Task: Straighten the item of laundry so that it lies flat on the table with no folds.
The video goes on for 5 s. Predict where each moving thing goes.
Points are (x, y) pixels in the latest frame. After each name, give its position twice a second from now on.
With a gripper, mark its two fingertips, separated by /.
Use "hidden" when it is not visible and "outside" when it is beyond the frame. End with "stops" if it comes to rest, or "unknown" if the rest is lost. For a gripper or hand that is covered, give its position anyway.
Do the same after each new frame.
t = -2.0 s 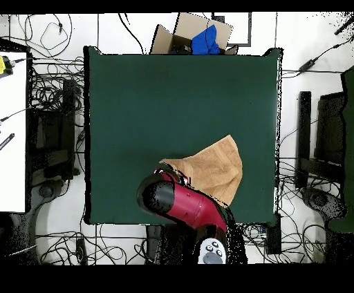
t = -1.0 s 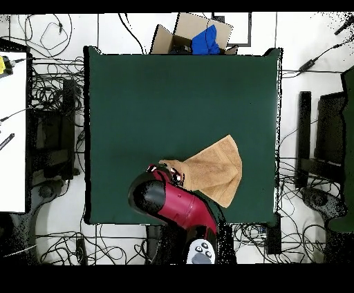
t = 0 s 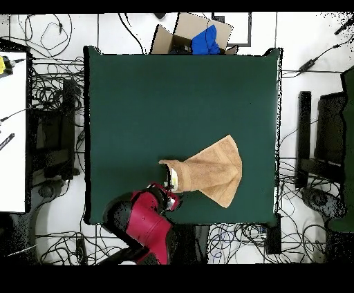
gripper: (173, 186)/(182, 191) (198, 193)/(206, 201) (208, 195)/(215, 204) (206, 197)/(213, 206) (205, 195)/(212, 205) (199, 191)/(206, 200) (194, 188)/(201, 198) (189, 183)/(195, 192) (176, 174)/(183, 184) (157, 175)/(164, 185) (157, 165)/(164, 175)

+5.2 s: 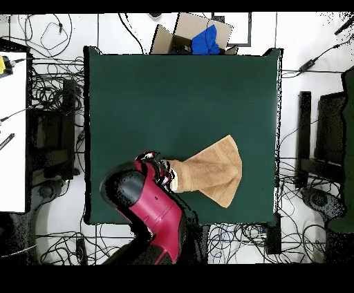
gripper: (164, 155)/(171, 165) (182, 147)/(189, 157) (177, 153)/(184, 162) (172, 156)/(178, 165) (173, 155)/(180, 164) (171, 157)/(177, 166) (165, 177)/(173, 185) (169, 184)/(178, 190) (165, 174)/(175, 178) (159, 169)/(168, 173) (157, 163)/(167, 167)

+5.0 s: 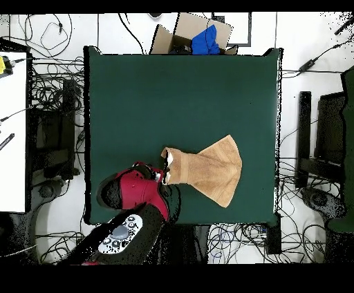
gripper: (157, 164)/(166, 167) (160, 163)/(169, 166) (164, 160)/(174, 164) (175, 151)/(185, 156) (171, 151)/(181, 156) (166, 154)/(175, 158) (165, 160)/(174, 164) (169, 159)/(179, 162) (184, 163)/(193, 166) (198, 168)/(207, 172) (201, 166)/(210, 170)

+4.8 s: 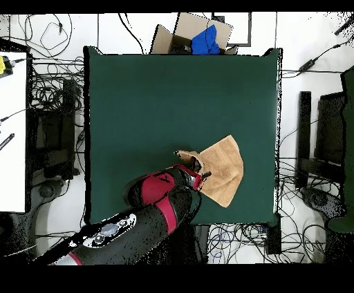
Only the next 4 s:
gripper: (201, 167)/(210, 171) (199, 162)/(208, 167) (196, 157)/(205, 162) (188, 158)/(197, 164) (181, 160)/(190, 165) (179, 160)/(189, 165) (179, 159)/(188, 164) (183, 152)/(193, 157) (189, 144)/(198, 149)

